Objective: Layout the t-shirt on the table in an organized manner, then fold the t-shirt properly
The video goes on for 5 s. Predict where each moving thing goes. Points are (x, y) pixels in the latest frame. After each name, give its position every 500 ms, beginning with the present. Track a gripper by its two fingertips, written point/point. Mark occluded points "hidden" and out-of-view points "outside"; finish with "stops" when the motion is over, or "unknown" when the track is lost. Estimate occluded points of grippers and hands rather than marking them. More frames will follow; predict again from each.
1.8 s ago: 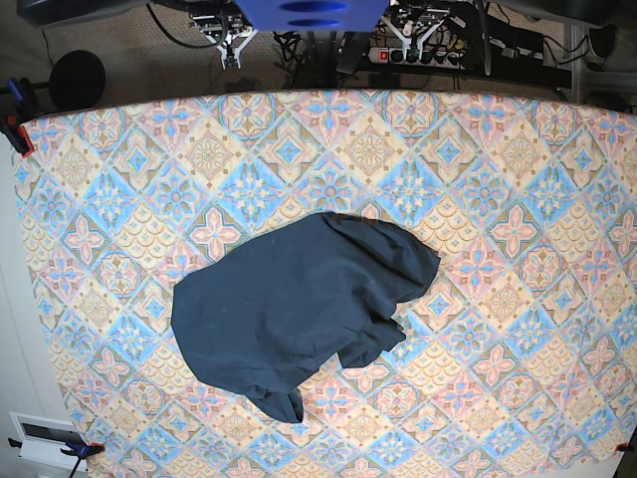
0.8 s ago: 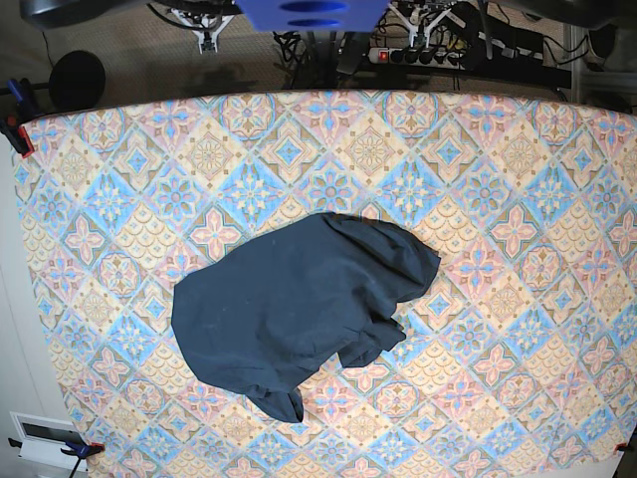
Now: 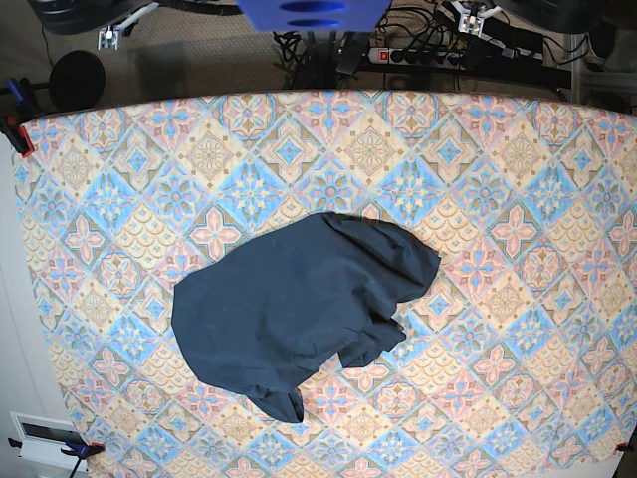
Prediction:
dark blue t-shirt: (296, 305) (296, 305) (296, 305) (296, 305) (296, 305) (296, 305) (294, 306) (345, 280) (425, 244) (447, 236) (448, 236)
robot's left gripper: (457, 25)/(456, 24) (446, 67)/(445, 66) (447, 121)/(446, 121) (435, 202)/(434, 202) (400, 263)/(381, 260) (373, 275)/(349, 273) (349, 273)/(338, 272) (435, 259)/(434, 259) (560, 225)/(559, 225) (563, 192)/(545, 200) (552, 176)/(534, 184)
robot's right gripper: (135, 26)/(135, 26) (134, 74)/(134, 74) (179, 117)/(179, 117) (239, 164)/(237, 165) (240, 168)/(235, 171) (239, 166)/(234, 168) (239, 166)/(233, 168) (229, 177)/(224, 179) (274, 183)/(268, 187) (312, 206)/(302, 213) (346, 211)/(331, 222)

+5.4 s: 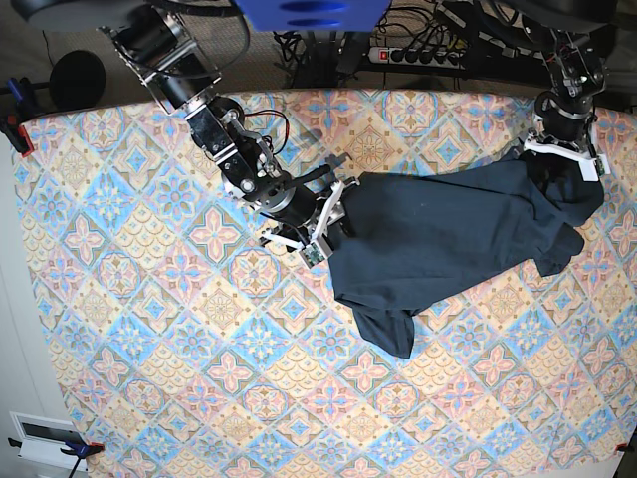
dark blue t-shirt: (448, 236) (448, 236) (448, 236) (448, 236) (448, 236) (448, 236) (452, 236) (458, 236) (401, 245) (313, 263) (291, 260)
robot's left gripper: (551, 176)/(533, 184) (552, 177)/(534, 185) (552, 177)/(534, 185) (563, 184)/(545, 191) (565, 189)/(555, 192) (562, 183)/(553, 186) (562, 184)/(552, 187) (563, 187)/(553, 191) (569, 206)/(559, 209) (563, 229)/(552, 232) (479, 257)/(452, 257)
robot's right gripper: (350, 227)/(332, 237) (332, 236)/(314, 244) (350, 226)/(334, 235) (346, 267)/(346, 267) (321, 248)/(321, 248) (344, 246)/(324, 260) (363, 239)/(342, 251) (365, 275)/(363, 276) (281, 298)/(279, 298) (134, 301)/(132, 301) (134, 294)/(133, 294)

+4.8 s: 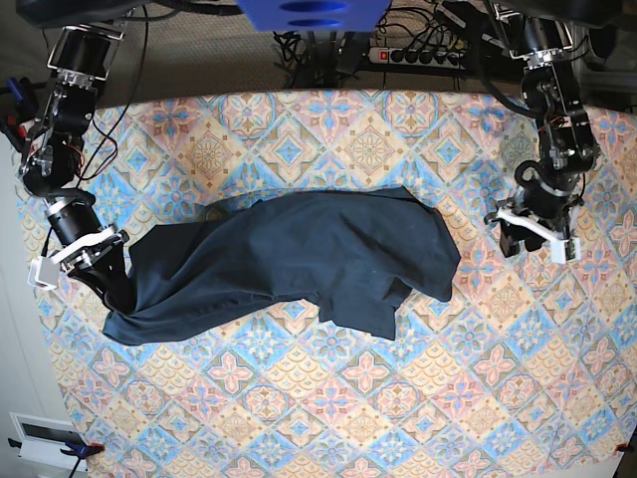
dark blue t-shirt: (298, 261) (282, 258) (267, 254) (274, 244) (299, 251) (299, 249) (298, 247) (298, 247) (298, 247) (301, 249) (345, 253)
robot's left gripper: (524, 253)/(505, 256) (417, 216)/(391, 209) (369, 257)/(344, 249) (361, 325)/(335, 318) (363, 265)/(335, 253) (349, 230)/(322, 217) (322, 201)/(296, 179) (320, 196)/(293, 171) (327, 194)/(301, 167) (325, 179)/(322, 176) (538, 259)/(536, 258)
robot's right gripper: (134, 306)/(132, 306) (102, 281)/(100, 281) (141, 214)/(140, 215) (256, 122)/(255, 124) (291, 202)/(290, 204) (269, 224)/(257, 240) (252, 243)/(239, 258) (252, 244)/(239, 259) (252, 244)/(239, 258) (252, 243)/(239, 258) (274, 254)/(263, 268)

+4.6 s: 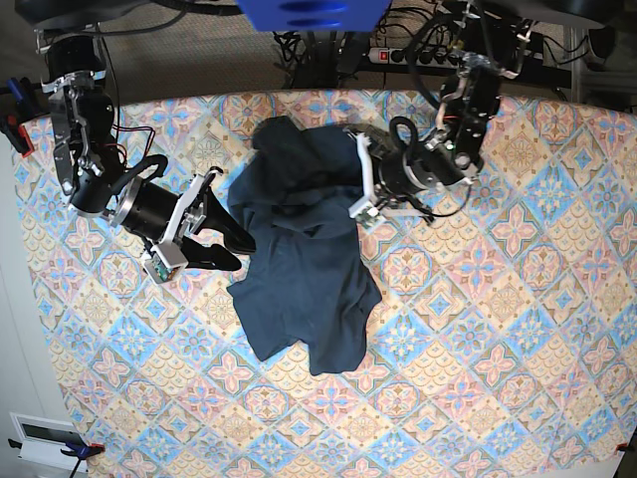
dark blue t-shirt: (302, 249) (356, 254) (411, 260) (433, 262) (433, 262) (433, 262) (434, 262) (429, 265) (412, 268) (390, 264) (381, 260)
robot's left gripper: (354, 196)/(353, 194) (565, 265)/(562, 264) (565, 242)/(563, 241) (559, 232)/(556, 231) (558, 232)/(556, 231) (554, 232)/(552, 231) (551, 229)/(548, 229) (553, 236)/(550, 235) (568, 260)/(566, 259) (508, 218)/(506, 216) (513, 190)/(511, 188)
robot's right gripper: (250, 243)/(238, 258) (291, 256)/(280, 270) (329, 250)/(319, 264) (346, 260)/(333, 271) (330, 249)/(317, 258) (324, 223)/(311, 232) (350, 203)/(338, 214) (311, 234)/(310, 235) (202, 308)/(201, 308) (116, 348)/(116, 348) (219, 288)/(219, 288)

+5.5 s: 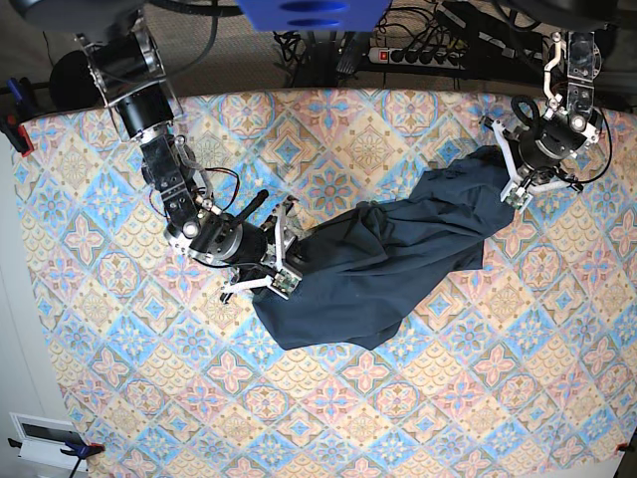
dark blue t-shirt: (382, 259) (382, 259) (383, 259) (384, 259) (386, 259) (363, 253) (342, 248) (340, 249) (339, 250) (327, 269) (294, 316)
robot's left gripper: (506, 182)/(501, 179) (501, 182)/(497, 179) (501, 182)/(497, 179) (499, 184)/(494, 181) (526, 199)/(514, 193) (545, 197)/(516, 182) (519, 186)/(491, 168) (475, 156)/(449, 133) (454, 182)/(429, 158) (450, 206)/(447, 204) (477, 315)/(473, 313)
robot's right gripper: (300, 256)/(290, 271) (278, 258)/(263, 281) (301, 255)/(290, 280) (295, 257)/(295, 257) (261, 288)/(261, 288) (201, 339)/(200, 339) (150, 357)/(150, 358) (152, 355)/(151, 355) (152, 354)/(152, 355) (134, 362)/(133, 362) (119, 371)/(119, 371)

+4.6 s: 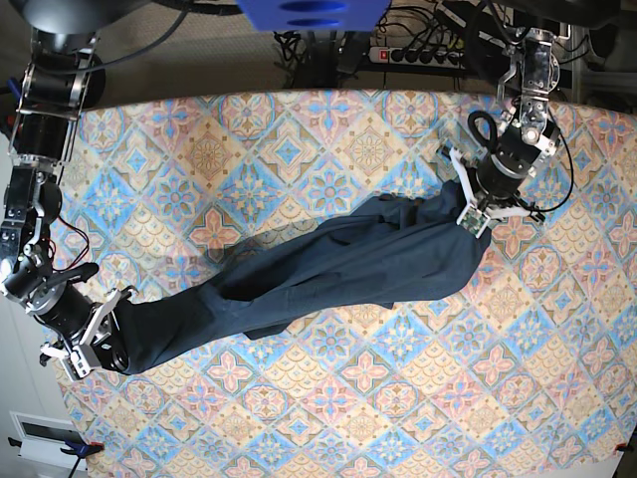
dark blue t-shirt: (323, 275) (290, 323) (256, 370) (243, 392) (234, 385) (239, 332) (243, 279) (285, 234) (304, 221) stops
robot's left gripper: (460, 218)/(457, 215) (480, 332)/(476, 330) (466, 419)/(462, 416) (458, 452)/(454, 450) (457, 390)/(453, 388) (463, 359)/(459, 357) (449, 277)/(446, 275) (474, 194)/(471, 191) (486, 208)/(482, 206) (488, 206)/(481, 201) (488, 205)/(480, 200)
robot's right gripper: (130, 363)/(129, 364) (118, 377)/(118, 377) (50, 444)/(50, 444) outside (17, 474)/(17, 474) outside outside outside (103, 273)/(102, 273) (196, 200)/(186, 211) (240, 207)/(226, 231)

